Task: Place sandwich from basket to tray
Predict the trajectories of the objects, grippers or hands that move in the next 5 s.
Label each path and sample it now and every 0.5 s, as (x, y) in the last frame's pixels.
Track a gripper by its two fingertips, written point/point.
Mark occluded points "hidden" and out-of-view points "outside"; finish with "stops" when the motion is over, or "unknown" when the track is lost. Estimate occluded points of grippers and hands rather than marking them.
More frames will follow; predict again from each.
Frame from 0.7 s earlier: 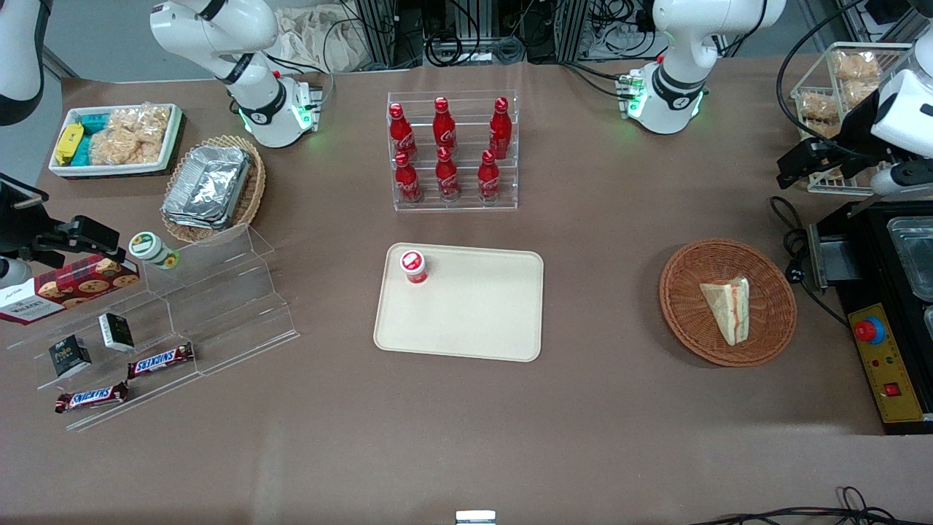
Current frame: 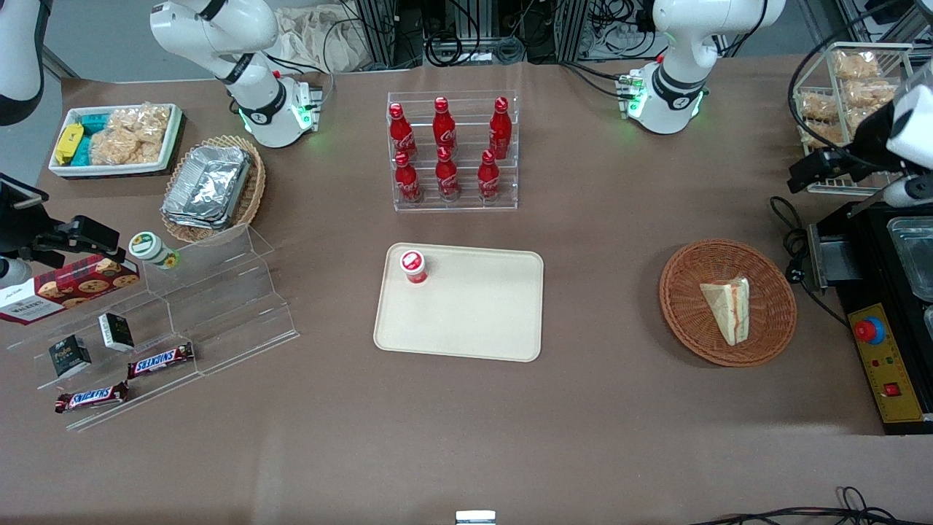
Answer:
wrapped triangular sandwich: (729, 308) (729, 308) (729, 308) (729, 308) (737, 306) (774, 287) (704, 245) (663, 220) hidden hidden hidden
gripper: (794, 198)/(849, 188) (765, 266)/(811, 254) (740, 303)/(779, 291) (723, 314)/(756, 301) (733, 312)/(747, 307) (774, 289)/(786, 286) (751, 242)/(761, 240) (614, 208)/(624, 205) (532, 265)/(540, 262) (514, 299)/(520, 296) (506, 311)/(527, 302)

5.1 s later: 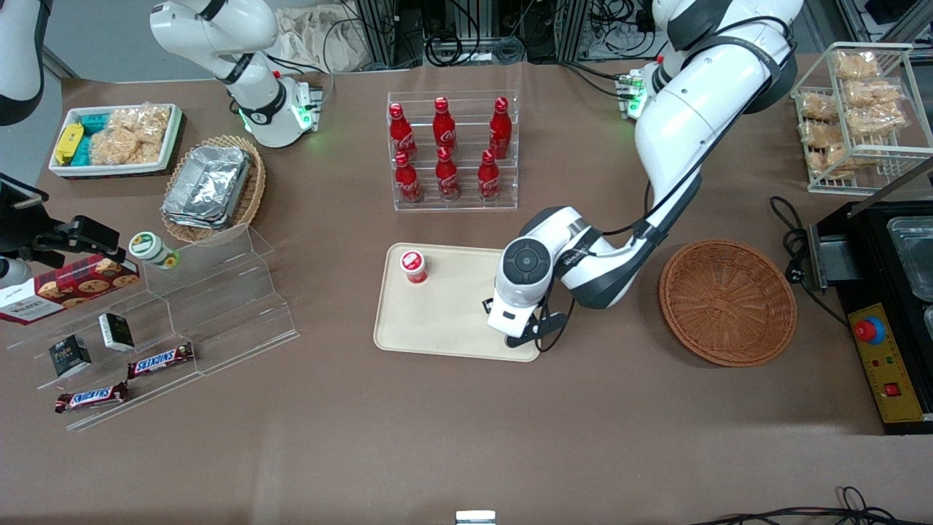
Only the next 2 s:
gripper: (504, 312)/(528, 302) (520, 308)/(559, 282) (624, 289)/(668, 258) (740, 271)/(795, 254) (811, 235)/(870, 226)

